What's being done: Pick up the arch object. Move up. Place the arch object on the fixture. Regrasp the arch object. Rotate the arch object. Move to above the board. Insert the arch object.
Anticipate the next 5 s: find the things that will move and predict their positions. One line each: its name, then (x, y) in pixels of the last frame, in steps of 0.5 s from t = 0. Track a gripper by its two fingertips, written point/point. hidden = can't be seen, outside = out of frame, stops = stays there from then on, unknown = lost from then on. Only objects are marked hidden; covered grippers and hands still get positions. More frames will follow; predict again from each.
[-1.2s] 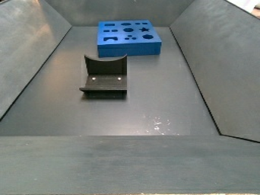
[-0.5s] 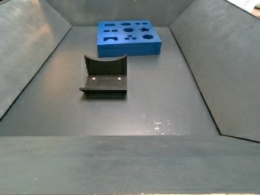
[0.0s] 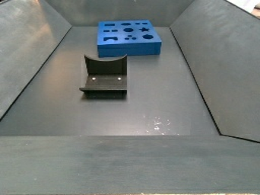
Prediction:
brown arch-profile bar: hidden hidden (125, 1) (122, 2) (117, 4) (114, 6) (113, 9) (113, 12) (112, 16) (114, 18) (115, 18)
gripper: outside outside outside outside outside outside outside outside outside (108, 2)/(120, 3) (109, 1)/(120, 2)

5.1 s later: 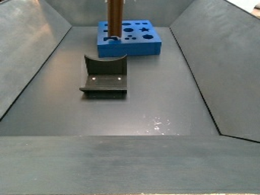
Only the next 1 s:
brown arch-profile bar: (115, 18) (109, 18) (111, 20)
gripper: (109, 1)/(120, 2) (104, 2)/(115, 3) (105, 5)/(116, 6)

